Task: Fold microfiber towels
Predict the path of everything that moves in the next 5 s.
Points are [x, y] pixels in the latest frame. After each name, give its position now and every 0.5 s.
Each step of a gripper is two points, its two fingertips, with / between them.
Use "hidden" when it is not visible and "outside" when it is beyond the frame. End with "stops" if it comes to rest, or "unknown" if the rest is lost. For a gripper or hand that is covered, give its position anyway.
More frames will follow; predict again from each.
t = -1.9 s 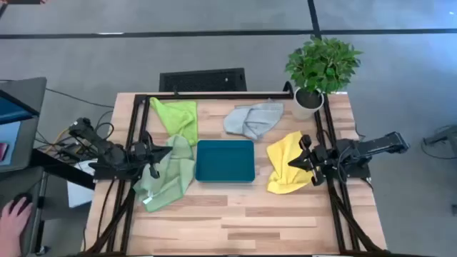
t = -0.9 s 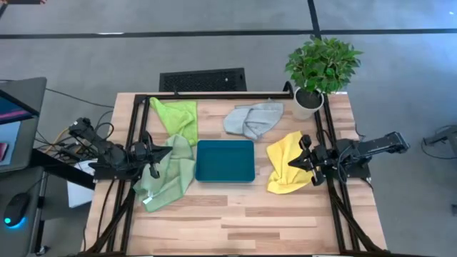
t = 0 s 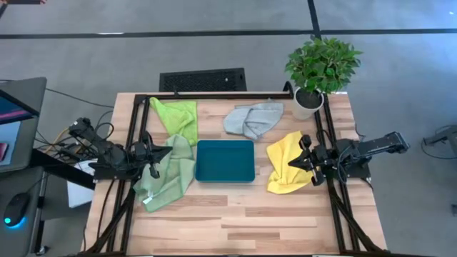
robot's right gripper: [289, 165]/[288, 163] [289, 165]/[288, 163] [310, 178]/[309, 176] [315, 171]/[314, 169] [323, 163]/[321, 162] [319, 158]/[318, 156] [301, 141]/[301, 140] [282, 141]/[283, 138] [268, 145]/[270, 138] [262, 148]/[262, 140] [260, 149]/[258, 142]

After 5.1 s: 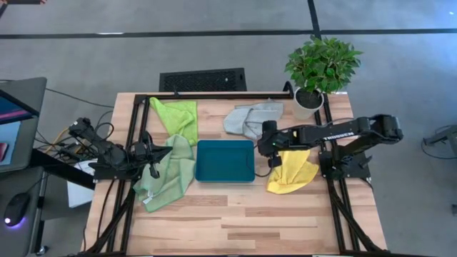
robot's left gripper: [173, 148]/[173, 148] [173, 148]/[173, 148] [173, 148]/[173, 148] [173, 148]/[173, 148] [173, 148]/[173, 148] [173, 148]/[173, 148] [171, 145]/[171, 145] [159, 121]/[159, 121] [170, 112]/[170, 112] [199, 108]/[199, 108] [212, 105]/[213, 107]
robot's right gripper: [260, 147]/[258, 139] [261, 140]/[260, 134] [260, 136]/[260, 133] [261, 131]/[261, 130] [264, 114]/[264, 114] [265, 114]/[265, 114] [265, 114]/[265, 114] [264, 114]/[264, 114] [265, 111]/[265, 111] stops

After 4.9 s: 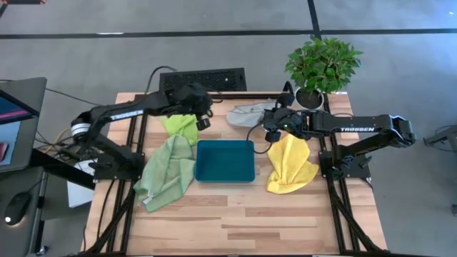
robot's left gripper: [210, 105]/[211, 106] [217, 105]/[217, 110] [224, 111]/[223, 115] [231, 108]/[230, 112] [235, 108]/[234, 113] [243, 109]/[243, 113] [249, 119]/[247, 124] [246, 126]/[244, 130] [244, 122]/[242, 127] [244, 124]/[243, 126] [241, 118]/[241, 118]
robot's right gripper: [265, 111]/[265, 110] [264, 113]/[264, 113] [261, 118]/[261, 118] stops

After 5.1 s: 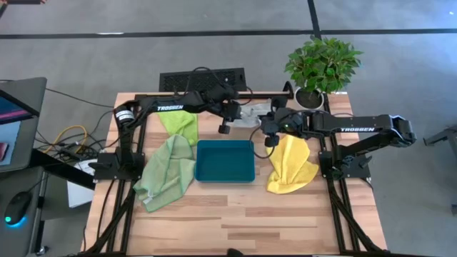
grey microfiber towel: [252, 115] [248, 114] [241, 111] [235, 102] [228, 98] [228, 107] [232, 116] [235, 118] [236, 120] stops
robot's left gripper: [241, 117]/[241, 117] [235, 109]/[235, 109] [228, 95]/[228, 95] [220, 75]/[220, 75] [219, 60]/[219, 60] [222, 90]/[222, 90] [230, 121]/[230, 121] [234, 131]/[234, 131] [232, 137]/[232, 137] [233, 137]/[233, 138] [232, 131]/[232, 137]
robot's right gripper: [259, 117]/[259, 116] [260, 114]/[260, 113] [263, 96]/[263, 95] [266, 77]/[267, 77] [268, 68]/[268, 67] [265, 84]/[265, 83] [267, 110]/[267, 110] [271, 122]/[271, 121] [270, 130]/[270, 130] [271, 132]/[271, 132] [271, 135]/[271, 129]

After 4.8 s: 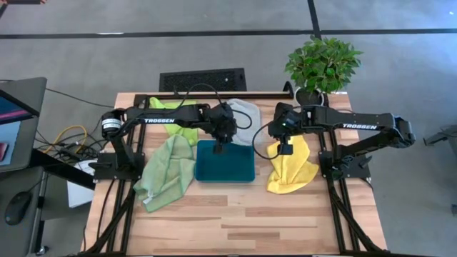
grey microfiber towel: [237, 121] [239, 125] [239, 125] [239, 125] [239, 125] [239, 125] [239, 125] [239, 125] [237, 126] [234, 127] [231, 128]
robot's left gripper: [233, 135]/[232, 140] [225, 117]/[226, 122] [220, 119]/[221, 123] [219, 116]/[220, 120] [220, 120]/[221, 123] [222, 118]/[222, 118] [224, 118]/[225, 119] [222, 120]/[222, 121] [217, 132]/[217, 133] [213, 143]/[213, 144] [211, 152]/[212, 153]
robot's right gripper: [271, 134]/[271, 130] [271, 135]/[271, 129] [270, 134]/[270, 128] [270, 134]/[270, 128] [270, 134]/[270, 128] [271, 130]/[271, 124] [271, 129]/[272, 123] [271, 129]/[271, 123] [269, 133]/[270, 127] [266, 145]/[265, 139] [261, 153]/[261, 147]

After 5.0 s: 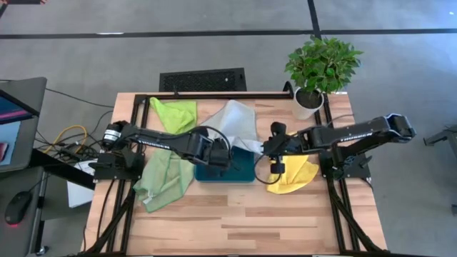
grey microfiber towel: [231, 128] [231, 128] [231, 128] [231, 127] [230, 124] [232, 113] [234, 100] [236, 86] [236, 100] [232, 116] [226, 125]
robot's left gripper: [211, 152]/[212, 153] [213, 153]/[213, 153] [214, 153]/[214, 154] [214, 153]/[214, 153] [212, 134]/[212, 135] [199, 100]/[200, 101] [198, 77]/[198, 77] [203, 58]/[203, 59] [195, 87]/[195, 87] [194, 107]/[194, 108] [194, 125]/[195, 125]
robot's right gripper: [261, 153]/[261, 147] [261, 157]/[261, 152] [258, 153]/[259, 148] [259, 148]/[260, 146] [258, 130]/[258, 130] [267, 102]/[267, 102] [277, 76]/[277, 76] [276, 70]/[276, 70] [268, 94]/[268, 94] [268, 115]/[268, 115] [267, 129]/[267, 129]

